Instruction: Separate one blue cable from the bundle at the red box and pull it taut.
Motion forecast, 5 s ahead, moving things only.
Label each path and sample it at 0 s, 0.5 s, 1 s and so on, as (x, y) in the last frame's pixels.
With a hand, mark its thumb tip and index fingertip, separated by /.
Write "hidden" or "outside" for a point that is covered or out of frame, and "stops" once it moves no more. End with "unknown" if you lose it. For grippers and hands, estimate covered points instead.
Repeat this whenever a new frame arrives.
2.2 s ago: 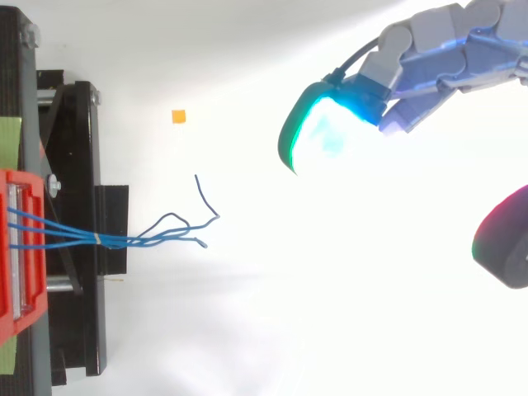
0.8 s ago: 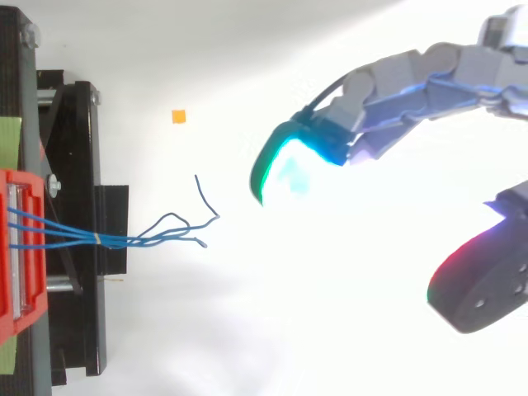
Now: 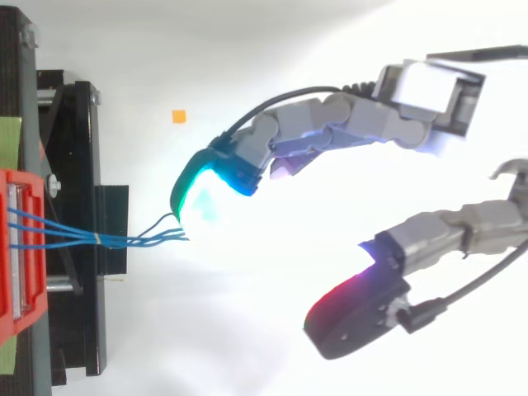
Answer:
robot hand with glowing fingertips: (304, 327)/(196, 236) (263, 286)/(174, 204) (214, 254)/(147, 184) (164, 258)/(118, 203) (146, 295)/(110, 250) (141, 322)/(109, 281) (130, 321)/(102, 280) (120, 312)/(97, 273) (118, 311)/(100, 272) (114, 305)/(99, 270) (106, 293)/(95, 268)

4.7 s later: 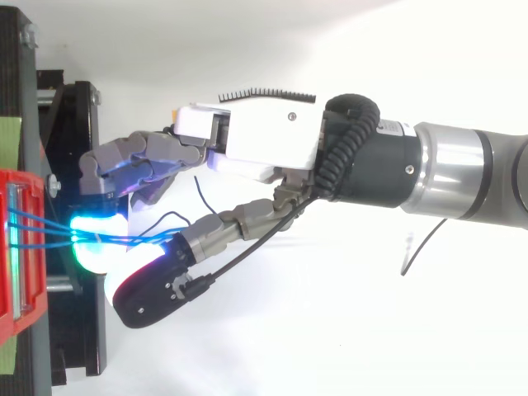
blue cable: (106, 235) (106, 235) (106, 235) (109, 237) (114, 238) (117, 240) (118, 239) (116, 240) (119, 245) (123, 244) (126, 243)
blue cable: (129, 231) (129, 231) (129, 231) (131, 234) (136, 237) (139, 238) (139, 237) (141, 237) (142, 243) (145, 243) (148, 247)
blue cable: (117, 238) (117, 238) (117, 238) (119, 240) (122, 243) (124, 244) (125, 244) (125, 245) (127, 250) (131, 249) (133, 250)
robot hand with glowing fingertips: (111, 301)/(97, 269) (103, 288)/(94, 268) (101, 280)/(95, 264) (96, 281)/(92, 268) (89, 276)/(93, 271) (90, 282)/(91, 272) (90, 282)/(91, 270) (98, 285)/(97, 272) (104, 293)/(101, 277) (120, 299)/(111, 275) (135, 311)/(116, 275)

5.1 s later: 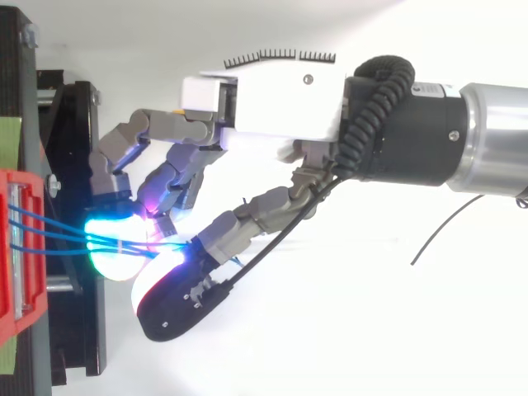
blue cable: (126, 243) (126, 242) (130, 241) (133, 239) (135, 240) (136, 241) (138, 241) (139, 241) (139, 239) (139, 240) (139, 244)
blue cable: (148, 248) (148, 245) (150, 245) (151, 245) (152, 244) (153, 243) (155, 243) (157, 244) (156, 242) (158, 242) (158, 247)
blue cable: (134, 251) (134, 250) (136, 250) (138, 250) (142, 251) (145, 253) (150, 254) (149, 253) (148, 252) (151, 255) (150, 258)
robot hand with glowing fingertips: (138, 314)/(116, 276) (103, 279)/(116, 275) (123, 295)/(122, 274) (142, 312)/(128, 273) (132, 304)/(129, 273) (114, 290)/(129, 274) (115, 293)/(131, 273) (141, 322)/(135, 274) (97, 260)/(130, 272) (105, 278)/(134, 271) (116, 295)/(136, 271)

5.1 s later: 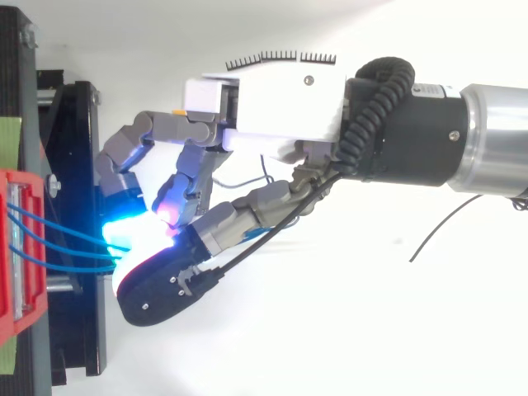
blue cable: (139, 245) (139, 247) (139, 249) (139, 251) (139, 251) (137, 250) (132, 251) (130, 251) (130, 246) (130, 240) (129, 238)
blue cable: (158, 248) (156, 251) (153, 254) (151, 260) (148, 261) (146, 264) (140, 277) (139, 279) (137, 282) (134, 284) (133, 285)
blue cable: (150, 259) (147, 261) (144, 262) (141, 266) (139, 268) (136, 271) (127, 279) (125, 280) (122, 282) (118, 284) (115, 285)
robot hand with glowing fingertips: (118, 298)/(136, 271) (125, 306)/(135, 271) (132, 314)/(134, 271) (139, 321)/(132, 276) (129, 310)/(131, 274) (123, 302)/(131, 272) (151, 323)/(129, 273) (147, 323)/(125, 272) (129, 302)/(124, 271) (112, 281)/(123, 270) (103, 271)/(122, 269)

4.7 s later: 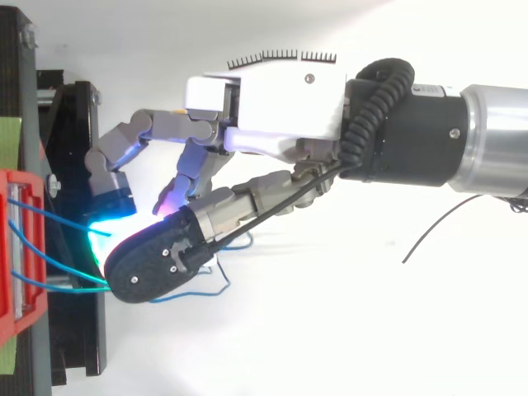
blue cable: (130, 238) (128, 237) (126, 224) (147, 216) (159, 207) (167, 198) (165, 199) stops
robot hand with glowing fingertips: (105, 272)/(122, 269) (102, 270)/(121, 268) (105, 255)/(125, 258) (158, 255)/(174, 252) (209, 253)/(216, 253) (257, 250)/(252, 255) (255, 254)/(247, 256) (253, 258)/(242, 258) stops

